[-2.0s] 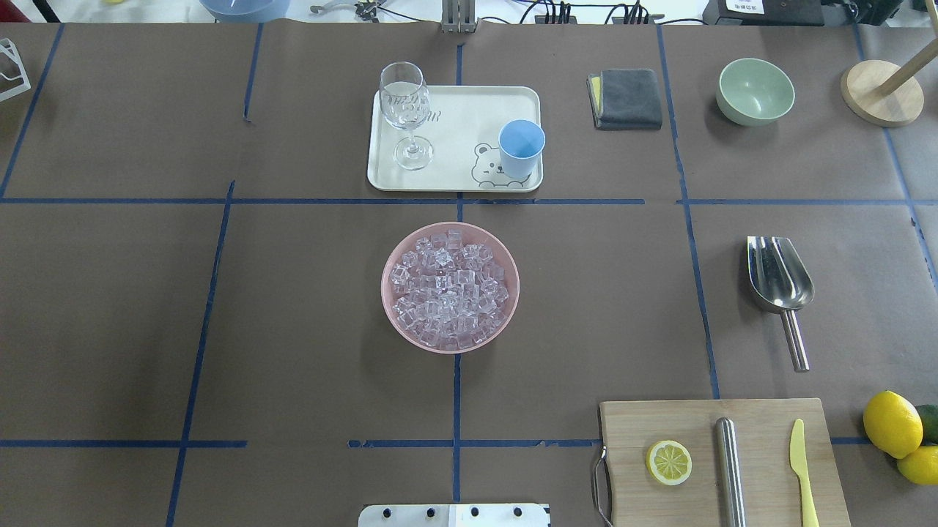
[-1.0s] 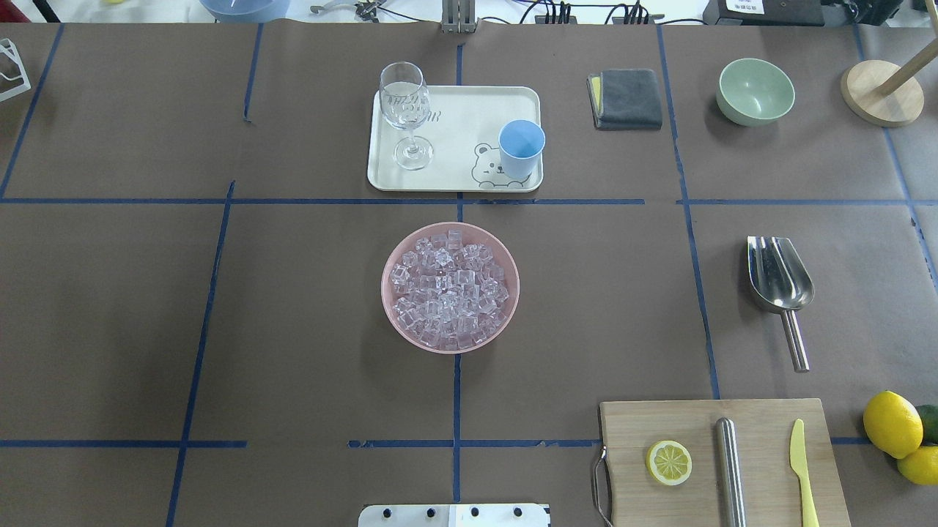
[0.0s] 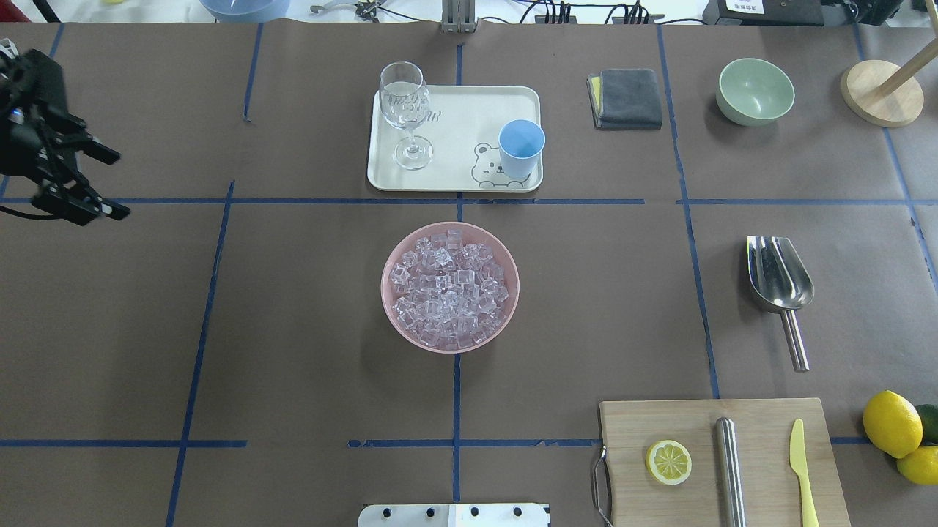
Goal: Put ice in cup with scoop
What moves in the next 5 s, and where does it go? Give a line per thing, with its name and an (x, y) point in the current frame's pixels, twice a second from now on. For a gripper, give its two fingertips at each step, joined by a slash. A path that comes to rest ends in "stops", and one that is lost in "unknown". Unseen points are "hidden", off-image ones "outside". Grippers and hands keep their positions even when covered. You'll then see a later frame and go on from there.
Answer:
metal ice scoop: (781, 284) (781, 284) (781, 284) (781, 284) (781, 284) (782, 284) (783, 283) (795, 266) (774, 217) (749, 176) (715, 148)
robot's left gripper: (134, 169)/(139, 220) (244, 224)/(229, 278) (298, 250)/(276, 305) (305, 259)/(283, 313) (307, 260)/(286, 314) (308, 261)/(286, 314) (306, 261)/(284, 315) (305, 260)/(284, 314) (308, 253)/(289, 307) (308, 245)/(291, 299) (308, 244)/(291, 299)
robot's right gripper: outside (916, 187)/outside (825, 233)/(881, 238) (766, 300)/(822, 307) (771, 328)/(829, 337) (763, 347)/(817, 353) (771, 354)/(794, 357) (783, 342)/(797, 344) (777, 292)/(790, 295) (754, 258)/(767, 255) (727, 220)/(741, 215)

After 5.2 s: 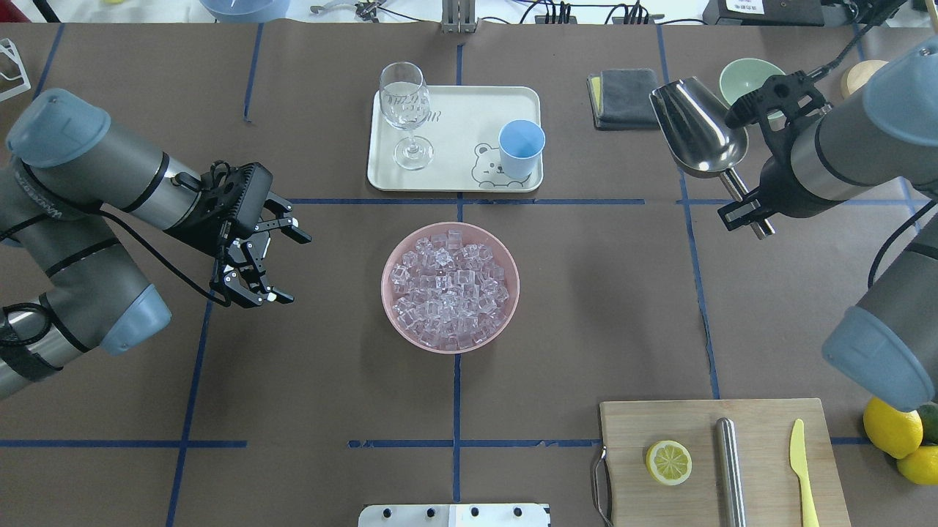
metal ice scoop: (705, 139) (665, 150) (634, 210) (597, 263) (590, 268) (570, 266) (562, 266) (551, 264) (540, 267) (530, 275) (525, 278)
robot's left gripper: (308, 244)/(291, 299) (308, 247)/(292, 301) (318, 266)/(302, 318) (359, 273)/(354, 325) (375, 275)/(372, 327) (383, 280)/(381, 332) (389, 279)/(387, 331) stops
robot's right gripper: (728, 223)/(742, 217) (727, 219)/(738, 208) (716, 262)/(722, 248) (689, 299)/(693, 283) (679, 302)/(682, 287) (662, 294)/(665, 278) (653, 279)/(655, 263) (639, 258)/(641, 242) (620, 265)/(621, 249) (624, 273)/(624, 257) (621, 277)/(621, 260)

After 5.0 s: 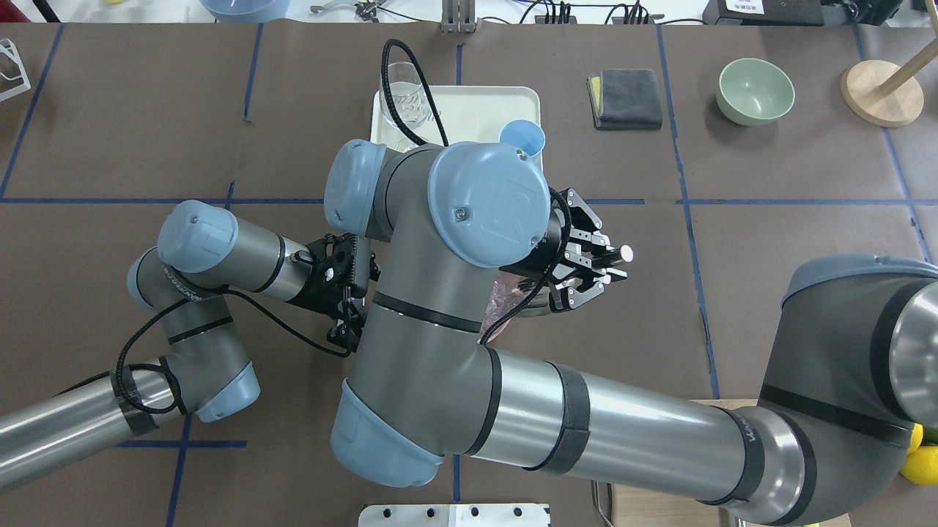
metal ice scoop: (525, 278) (514, 278) (504, 278) (497, 279) (492, 281) hidden (507, 284) (503, 284) (497, 287) (478, 287) (471, 280)
robot's right gripper: (621, 277)/(620, 260) (605, 276)/(604, 260) (599, 280)/(598, 264) (595, 286)/(594, 270) (585, 285)/(584, 269) (588, 284)/(587, 269) (596, 283)/(596, 269) (589, 285)/(588, 270) (589, 288)/(589, 274) (565, 289)/(564, 274) (544, 285)/(544, 271)

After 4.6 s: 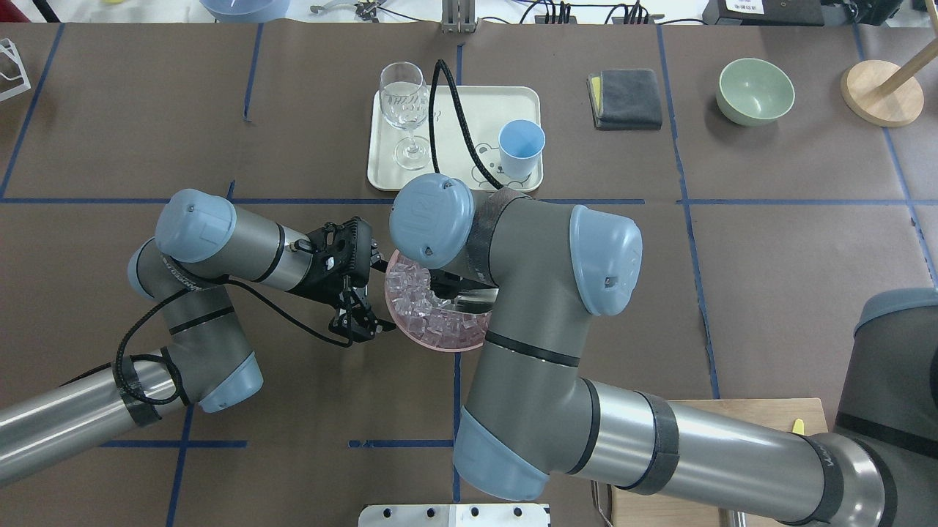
metal ice scoop: (478, 287) (469, 278) (460, 269) (455, 255) (469, 238) (482, 193) (526, 122) (567, 108) (588, 118) (603, 133) (611, 145)
robot's left gripper: (393, 274)/(391, 326) (390, 267)/(388, 319) (388, 263)/(386, 315) (385, 258)/(383, 310) (380, 255)/(379, 307) (331, 223)/(332, 274) (253, 179)/(259, 228) (143, 144)/(159, 190) outside/(23, 119) outside outside
robot's right gripper: (560, 288)/(559, 274) (542, 284)/(542, 271) (540, 281)/(541, 268) (540, 276)/(540, 263) (548, 266)/(549, 253) (559, 235)/(561, 221) (597, 179)/(602, 167) (621, 169)/(627, 158) (675, 186)/(683, 176) (681, 203)/(689, 193) (653, 206)/(662, 196)

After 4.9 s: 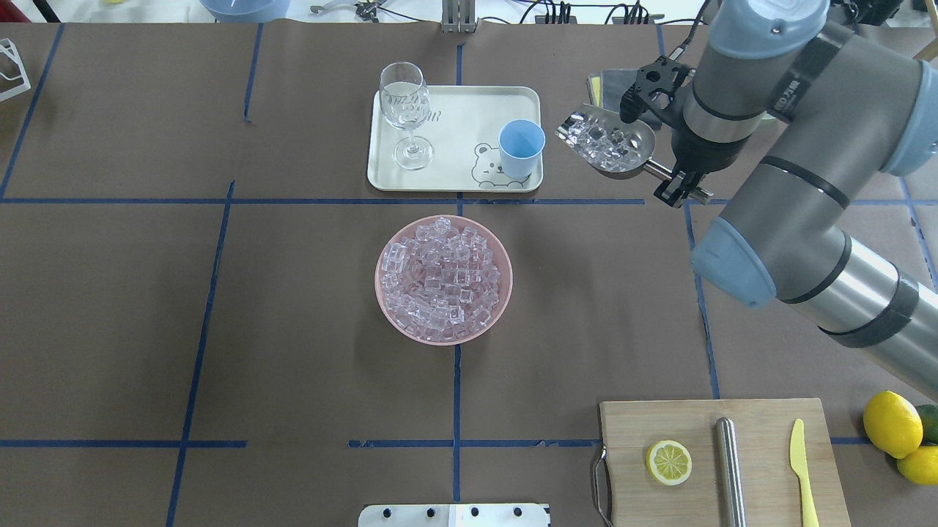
metal ice scoop: (614, 145) (599, 144) (585, 143) (576, 142) (582, 141) (589, 141) (671, 129) (751, 111) (805, 156) (814, 191) (775, 242)
robot's right gripper: (660, 207)/(669, 197) (636, 201)/(645, 191) (623, 195)/(633, 185) (625, 196)/(636, 186) (630, 198)/(641, 188) (645, 197)/(656, 187) (723, 181)/(736, 171) (787, 188)/(803, 182) (833, 231)/(848, 227) (819, 262)/(834, 261) (767, 317)/(781, 318)

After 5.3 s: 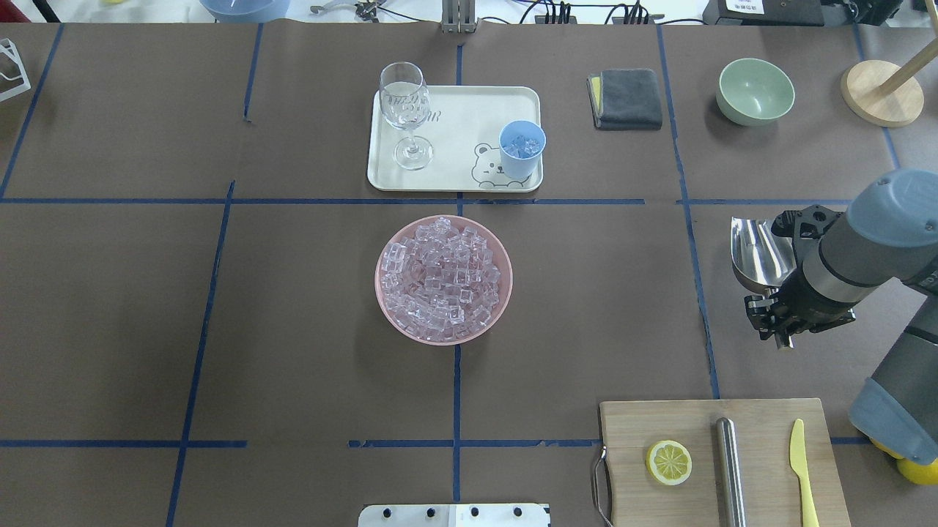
metal ice scoop: (764, 263) (761, 282) stops
robot's right gripper: (761, 335)/(775, 336) (761, 353)/(776, 353) (761, 357)/(776, 358) (739, 346)/(799, 348) (778, 269)/(841, 270) (855, 222)/(917, 216) (937, 208)/outside outside outside outside outside

